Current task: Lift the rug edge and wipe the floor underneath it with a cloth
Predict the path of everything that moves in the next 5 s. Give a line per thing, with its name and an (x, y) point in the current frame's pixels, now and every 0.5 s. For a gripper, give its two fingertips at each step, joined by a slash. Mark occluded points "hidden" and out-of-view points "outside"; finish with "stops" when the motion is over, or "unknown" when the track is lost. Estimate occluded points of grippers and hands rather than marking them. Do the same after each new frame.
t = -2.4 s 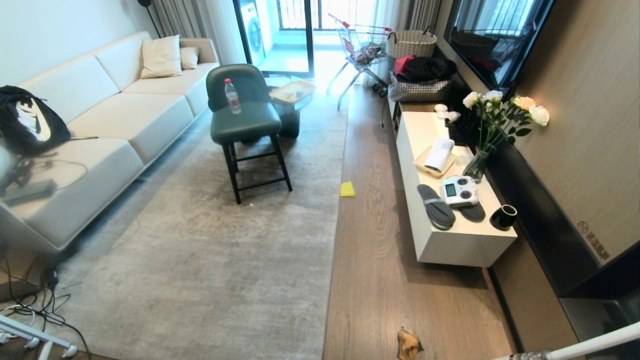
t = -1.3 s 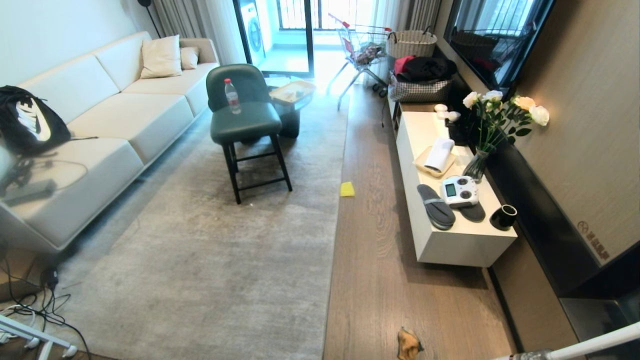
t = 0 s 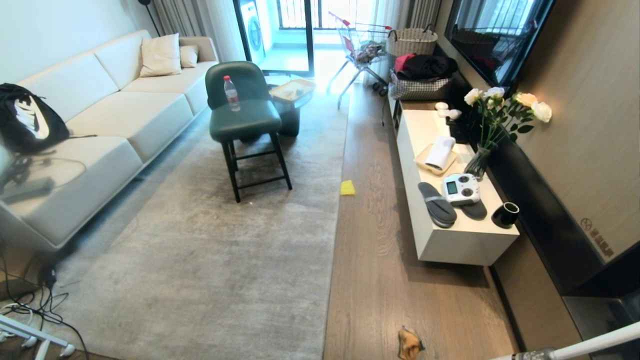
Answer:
gray rug: (208, 242) (207, 240) (205, 238) (204, 235) (202, 229) (200, 223) (197, 215) (194, 210) stops

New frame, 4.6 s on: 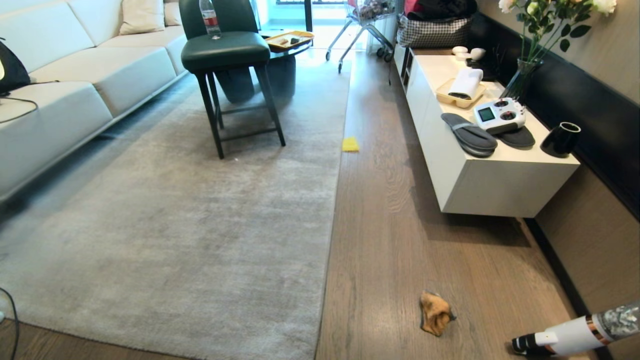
gray rug: (193, 208) (193, 208) (193, 208) (191, 201) (187, 187) (182, 172) (177, 160) (171, 150) (165, 142) (163, 137) (162, 133)

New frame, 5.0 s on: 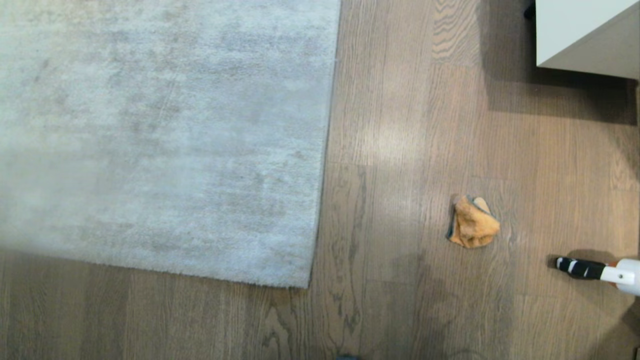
gray rug: (162, 133) (161, 129) (160, 127) (159, 125) (159, 124) (159, 124) (159, 124) (159, 124) (150, 125) (135, 128) (125, 129)

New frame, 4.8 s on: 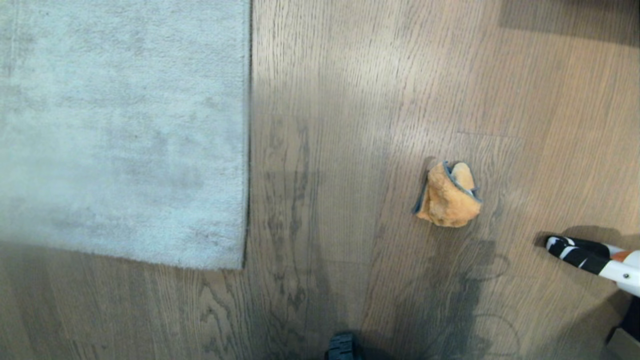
robot's left gripper: outside outside outside outside outside outside outside (169, 342)/(170, 343) (234, 307)/(235, 308) (238, 298)/(240, 299) (241, 279)/(244, 281)

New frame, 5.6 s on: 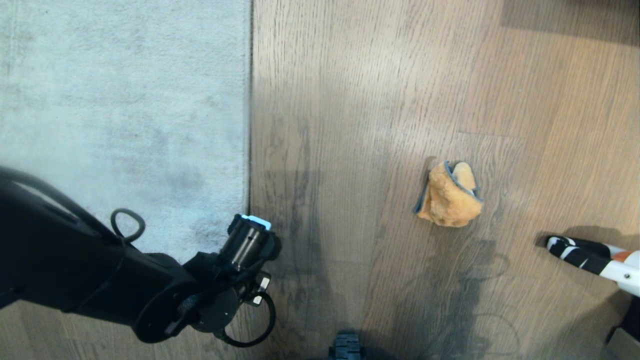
robot's left gripper: (229, 267)/(262, 280) (218, 264)/(258, 285) (213, 261)/(254, 287) (205, 260)/(246, 287) (195, 256)/(237, 282) (208, 250)/(249, 271) (203, 250)/(244, 270) (200, 246)/(242, 262) (214, 241)/(254, 255) (220, 241)/(260, 255) (200, 251)/(241, 266)

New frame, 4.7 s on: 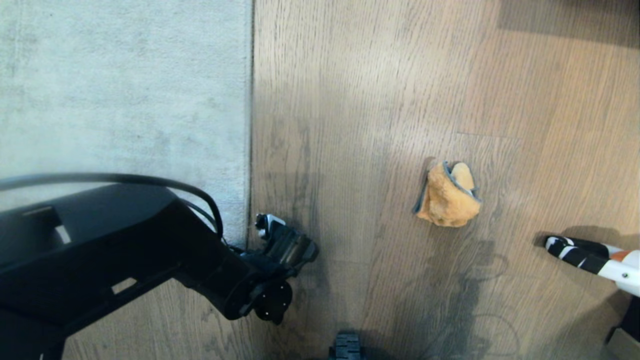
robot's left gripper: (217, 244)/(257, 258) (189, 254)/(231, 269) (160, 253)/(207, 266) (155, 242)/(207, 251) (177, 234)/(229, 242) (184, 239)/(236, 250) (173, 257)/(225, 270) (172, 257)/(223, 271) (179, 252)/(230, 265) (199, 253)/(233, 263) (204, 262)/(221, 267)

